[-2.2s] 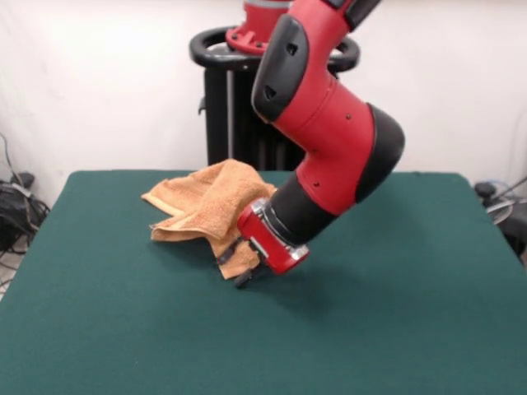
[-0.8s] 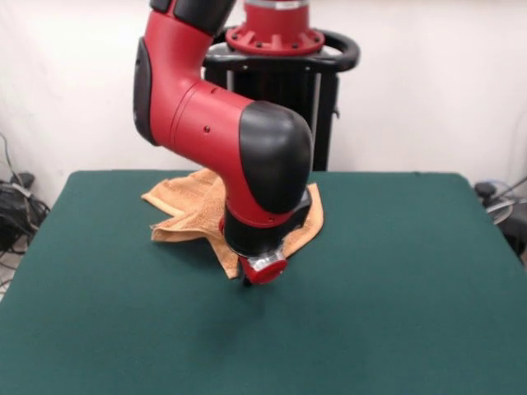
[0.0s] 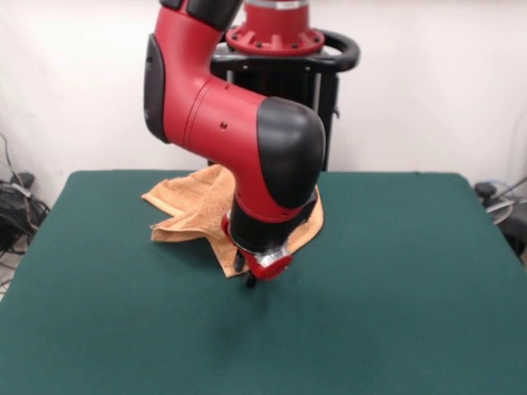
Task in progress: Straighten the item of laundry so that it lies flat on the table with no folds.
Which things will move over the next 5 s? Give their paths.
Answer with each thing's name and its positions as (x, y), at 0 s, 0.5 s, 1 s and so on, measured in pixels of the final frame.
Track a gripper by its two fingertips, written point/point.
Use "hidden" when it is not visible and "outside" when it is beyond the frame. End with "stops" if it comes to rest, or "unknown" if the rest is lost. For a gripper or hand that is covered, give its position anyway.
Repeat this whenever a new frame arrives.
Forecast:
gripper: (246, 278)/(243, 273) (250, 278)/(244, 271) (252, 278)/(247, 271) (254, 278)/(238, 260) (261, 276)/(244, 258) (267, 274)/(250, 256) (282, 271)/(264, 254) (269, 268)/(250, 251) (255, 285)/(235, 269) stops

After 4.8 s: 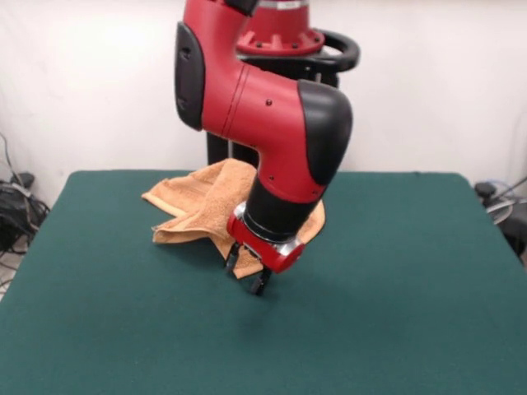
gripper: (253, 288)/(234, 272) (259, 284)/(240, 269) (286, 282)/(266, 266) (293, 283)/(272, 268) (289, 285)/(269, 270) (288, 285)/(268, 270) (287, 284)/(267, 269) (289, 281)/(268, 266) (281, 277)/(261, 262) (277, 274)/(257, 259) (269, 277)/(260, 271)

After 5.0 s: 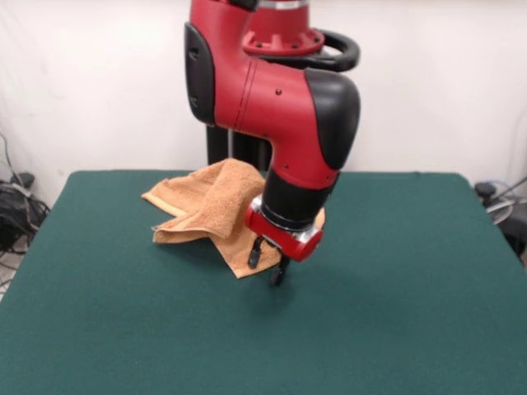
gripper: (271, 278)/(258, 270) (259, 275)/(259, 275) (244, 262)/(244, 262) (239, 238)/(239, 238) (238, 230)/(238, 230) (236, 236)/(236, 236) (236, 243)/(236, 243) stops

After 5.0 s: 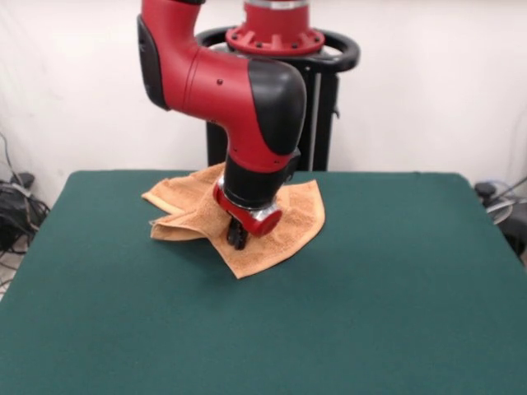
orange towel: (238, 215) (238, 215) (238, 215) (238, 215) (238, 215) (239, 216) (244, 218) (254, 226) (264, 233) (279, 243) (290, 255)
gripper: (237, 244)/(237, 244) (238, 245)/(238, 245) (238, 245)/(238, 245) (238, 245)/(238, 245) (239, 246)/(239, 246) (240, 246)/(240, 246) (256, 253)/(256, 253) (287, 271)/(287, 271) (303, 282)/(303, 282) (322, 294)/(322, 294) (348, 307)/(348, 307)

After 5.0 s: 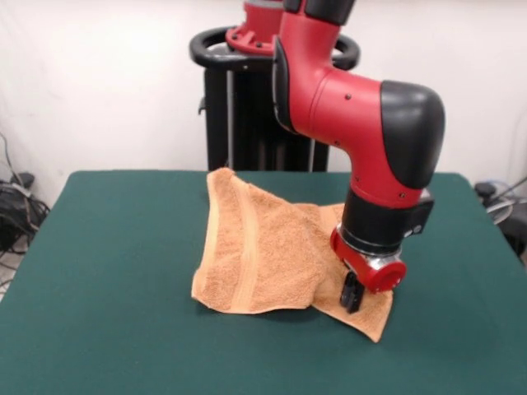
orange towel: (291, 256) (291, 256) (301, 265) (314, 271) (323, 273) (324, 274) (329, 276) (330, 276) stops
gripper: (348, 307)/(348, 307) (349, 308)/(349, 308) (367, 323)/(367, 323) (400, 331)/(400, 331) (410, 333)/(410, 333) (412, 334)/(412, 334) (420, 334)/(420, 334) (419, 334)/(419, 334) (426, 327)/(426, 327) (425, 324)/(425, 324) (421, 308)/(421, 308)

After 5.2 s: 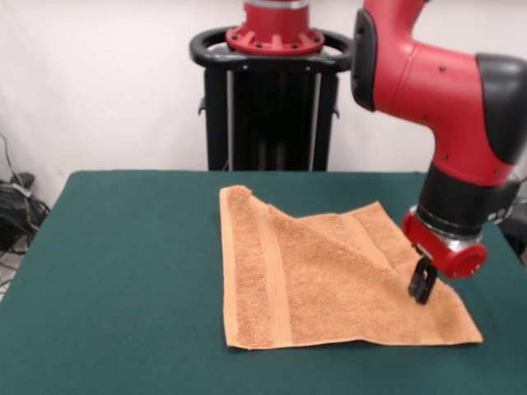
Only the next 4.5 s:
gripper: (414, 294)/(414, 294) (355, 282)/(355, 282) (274, 282)/(274, 282) (240, 285)/(240, 285) (239, 288)/(239, 288) stops

